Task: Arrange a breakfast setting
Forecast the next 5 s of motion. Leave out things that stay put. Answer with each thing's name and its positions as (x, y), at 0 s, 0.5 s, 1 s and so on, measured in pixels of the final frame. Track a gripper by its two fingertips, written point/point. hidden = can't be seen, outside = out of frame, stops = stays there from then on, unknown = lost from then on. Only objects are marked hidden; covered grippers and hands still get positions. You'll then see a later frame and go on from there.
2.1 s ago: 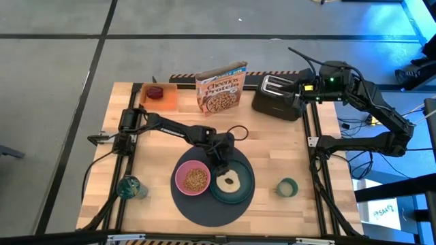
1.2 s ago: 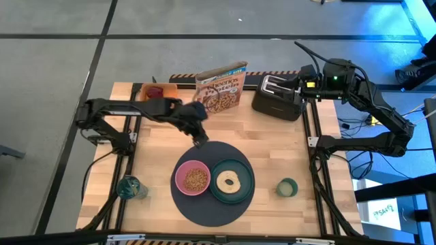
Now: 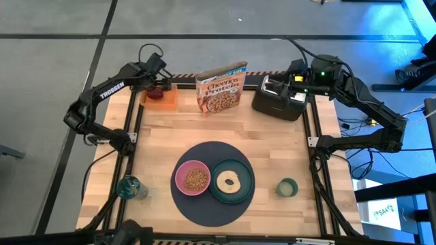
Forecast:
robot's left gripper: (147, 87)/(164, 88) (148, 95)/(164, 94) (149, 99)/(165, 96) (150, 80)/(164, 82) (161, 77)/(165, 88) (162, 86)/(164, 95) (155, 88)/(157, 98) (153, 90)/(155, 99) (154, 87)/(156, 97) (153, 86)/(157, 100) (150, 91)/(154, 104)

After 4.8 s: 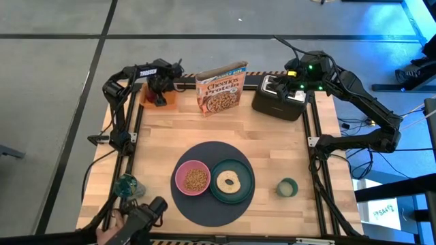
red apple: (154, 93) (154, 94) (152, 89) (152, 93) (159, 109) (172, 136) (188, 144) (193, 150) (196, 152) (205, 149) (211, 145)
robot's left gripper: (150, 90)/(154, 103) (149, 93)/(153, 104) (145, 83)/(151, 95) (142, 88)/(154, 96) (153, 107)/(166, 113) (169, 136)/(180, 141) (190, 144)/(197, 148) (191, 154)/(195, 157) (193, 161)/(196, 163) (205, 151)/(211, 151) (210, 150)/(216, 149)
robot's right gripper: (268, 85)/(273, 81) (268, 85)/(273, 80) (267, 84)/(271, 80) (263, 86)/(267, 80) (258, 91)/(259, 85) (250, 115)/(250, 106) (235, 126)/(235, 116) (216, 148)/(219, 128) (203, 157)/(206, 134) (202, 160)/(205, 136) (204, 155)/(206, 138)

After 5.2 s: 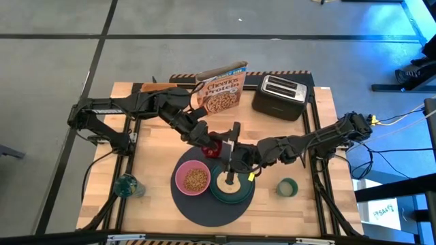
red apple: (212, 145) (217, 138) (230, 127) (227, 134) (223, 135) (223, 135) (222, 135) (218, 145) (226, 162) (242, 169) (243, 173)
robot's left gripper: (210, 149)/(217, 149) (215, 145)/(219, 145) (210, 122)/(209, 128) (216, 115)/(211, 134) (223, 126)/(221, 135) (225, 130)/(223, 137) (223, 135)/(223, 135) (214, 139)/(214, 140) (229, 164)/(229, 164) (246, 169)/(246, 169) (245, 173)/(245, 173)
robot's right gripper: (204, 154)/(206, 137) (208, 147)/(212, 129) (228, 126)/(233, 108) (220, 140)/(221, 125) (217, 141)/(219, 126) (217, 141)/(219, 125) (217, 141)/(219, 125) (225, 125)/(231, 107) (246, 119)/(251, 109) (255, 129)/(258, 120) (266, 127)/(269, 120)

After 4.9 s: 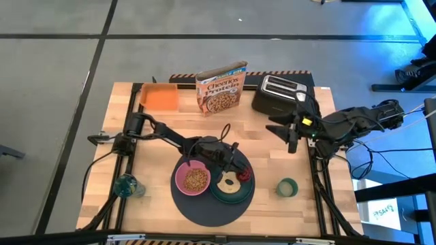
small green cup: (287, 188) (287, 188) (287, 188) (287, 188) (287, 188) (287, 188) (287, 187) (286, 186) (274, 166) (260, 152) (244, 146)
robot's left gripper: (245, 173)/(245, 173) (246, 168)/(246, 170) (248, 166)/(246, 172) (244, 156)/(241, 164) (223, 131)/(222, 140) (217, 131)/(217, 140) (217, 127)/(218, 135) (217, 128)/(218, 136) (217, 133)/(217, 142) (218, 127)/(218, 137) (222, 125)/(224, 145)
robot's right gripper: (266, 126)/(268, 119) (266, 129)/(268, 122) (267, 130)/(270, 123) (281, 146)/(287, 140) (288, 174)/(293, 168) (288, 183)/(293, 176) (287, 182)/(293, 176) (290, 178)/(291, 177) (292, 171)/(292, 171) (263, 138)/(263, 138) (237, 129)/(237, 129)

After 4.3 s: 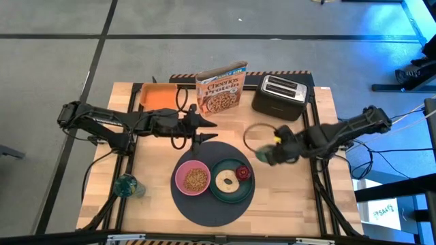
small green cup: (266, 154) (251, 148) (235, 142) (222, 137) (222, 136) (220, 136) (213, 140) (211, 143) stops
robot's left gripper: (217, 126)/(218, 134) (221, 128)/(221, 145) (224, 121)/(226, 141) (229, 128)/(229, 147) (230, 127)/(230, 143) (229, 127)/(229, 143) (215, 129)/(216, 143) (216, 135)/(218, 148) stops
robot's right gripper: (277, 151)/(277, 151) (241, 131)/(241, 131) (232, 132)/(232, 132) (230, 132)/(230, 132) (230, 132)/(231, 131) (229, 127)/(235, 121) (231, 125)/(237, 119) stops

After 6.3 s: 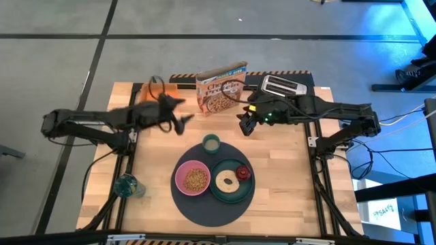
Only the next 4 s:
translucent teal tumbler with utensils: (129, 186) (129, 186) (129, 186) (129, 186) (129, 186) (129, 187) (131, 208) (130, 210) (127, 218)
robot's left gripper: (187, 102)/(196, 116) (168, 99)/(176, 105) (137, 145)/(136, 154) (129, 162)/(127, 172) (130, 168)/(127, 178) (129, 177)/(127, 181) (125, 178)/(125, 178) (122, 181)/(122, 181) (114, 198)/(114, 199)
robot's right gripper: (237, 115)/(244, 109) (244, 114)/(249, 107) (253, 104)/(259, 98) (247, 112)/(254, 107) (242, 117)/(249, 111) (242, 120)/(249, 115) (241, 120)/(248, 115) stops

